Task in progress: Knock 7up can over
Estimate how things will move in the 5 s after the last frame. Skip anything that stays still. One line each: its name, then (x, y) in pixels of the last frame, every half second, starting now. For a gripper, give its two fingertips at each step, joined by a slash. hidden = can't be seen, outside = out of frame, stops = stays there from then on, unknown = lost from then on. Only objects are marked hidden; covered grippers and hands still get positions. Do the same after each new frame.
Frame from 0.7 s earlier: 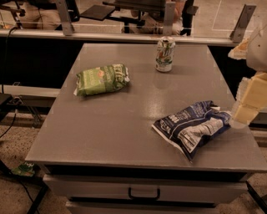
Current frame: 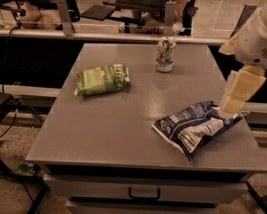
white and green 7up can: (165, 54) (165, 54) (165, 54) (165, 54) (165, 54) (165, 54) (165, 54) (165, 54) (168, 51) (172, 48) (176, 49)
robot gripper with yellow fingers: (224, 115)/(221, 50) (207, 101)/(211, 44) (190, 86)/(200, 38) (175, 74)/(190, 34) (166, 66)/(180, 31) (158, 60)/(171, 31) (155, 58)/(165, 36) (155, 55)/(160, 43) (160, 52)/(164, 42) (166, 50)/(169, 40) (170, 53)/(172, 43)

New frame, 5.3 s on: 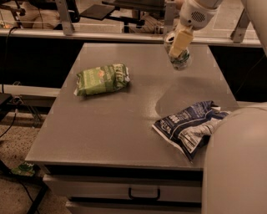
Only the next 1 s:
white and green 7up can: (177, 51) (177, 56) (177, 61)
robot gripper with yellow fingers: (172, 56)/(174, 45) (174, 61)/(174, 50) (176, 67)/(175, 55)

